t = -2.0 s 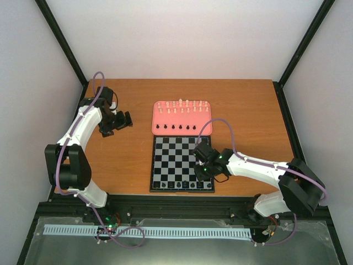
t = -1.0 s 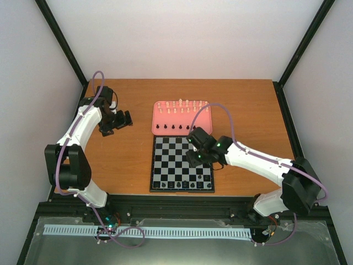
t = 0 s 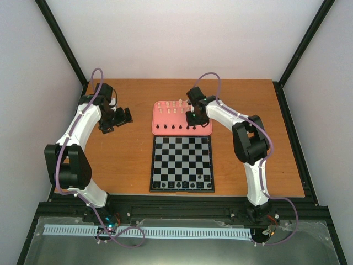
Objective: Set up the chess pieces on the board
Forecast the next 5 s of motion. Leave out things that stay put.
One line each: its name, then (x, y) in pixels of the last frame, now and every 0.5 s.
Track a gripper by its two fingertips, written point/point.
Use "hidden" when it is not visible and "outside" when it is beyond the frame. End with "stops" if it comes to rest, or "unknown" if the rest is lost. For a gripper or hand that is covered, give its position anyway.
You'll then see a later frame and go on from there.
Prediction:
black pawn: (194, 128) (194, 128) (194, 128) hidden hidden hidden hidden hidden (193, 177) stops
right gripper: (190, 125)/(195, 125) (192, 128)/(196, 128) (192, 128)/(196, 127) (192, 144)/(195, 143) (191, 161)/(194, 160) (190, 179)/(194, 177) (191, 179)/(194, 177) (190, 179)/(194, 177) (185, 174)/(190, 171) (188, 141)/(192, 140) (186, 128)/(191, 126)

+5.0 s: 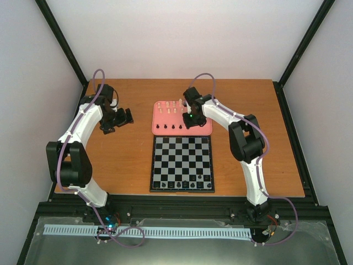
black pawn: (188, 128) (188, 128) (188, 128) hidden hidden hidden hidden hidden hidden hidden (186, 177)
right gripper: (186, 128)/(191, 126) (186, 128)/(190, 126) (186, 127)/(190, 126) (188, 127)/(191, 126) (186, 147)/(189, 146) (184, 172)/(187, 170) (184, 177)/(187, 176) (184, 178)/(187, 176) (184, 178)/(188, 176) (182, 169)/(187, 167) (180, 143)/(185, 142)

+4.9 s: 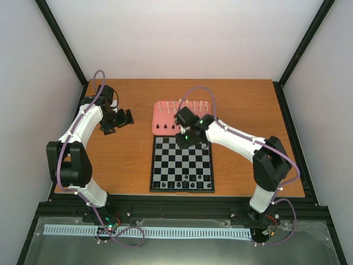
black pawn: hidden (180, 127) (180, 127) (180, 127) hidden hidden hidden hidden hidden (179, 177) (179, 177)
right gripper: (181, 149)/(186, 147) (179, 126)/(184, 125) (179, 127)/(183, 126) (179, 128)/(182, 127) (178, 149)/(181, 147) (179, 170)/(182, 168) (179, 176)/(182, 173) (178, 176)/(181, 174) (178, 177)/(182, 175) (175, 174)/(179, 171) (172, 152)/(176, 150)

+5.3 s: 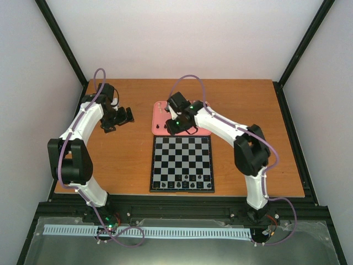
right gripper: (170, 134)/(175, 132) (171, 127)/(176, 125) (171, 128)/(175, 126) (173, 128)/(177, 127) (175, 143)/(179, 141) (173, 175)/(176, 173) (170, 177)/(173, 175) (170, 178)/(173, 176) (170, 179)/(173, 176) (170, 179)/(173, 176) (167, 172)/(172, 169)

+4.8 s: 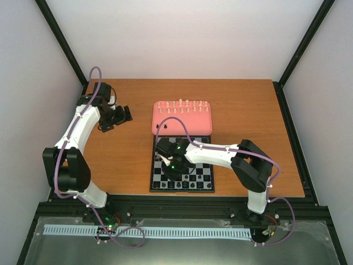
right gripper: (169, 179)/(174, 176) (163, 158)/(167, 155) (164, 129)/(168, 128) (163, 128)/(168, 126) (164, 128)/(168, 126) (164, 128)/(168, 127) (163, 136)/(166, 135) (161, 168)/(164, 166) (161, 180)/(164, 177) stops

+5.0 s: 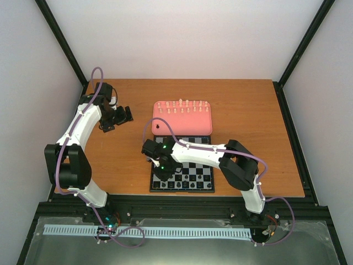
right gripper: (162, 179)/(165, 177) (162, 179)/(166, 177) (161, 177)/(165, 175) (159, 148)/(163, 146) (157, 127)/(162, 126) (157, 128)/(161, 126) (156, 127)/(160, 125) (157, 128)/(160, 126) (157, 127)/(160, 126) (159, 127)/(162, 126) (159, 158)/(162, 156)

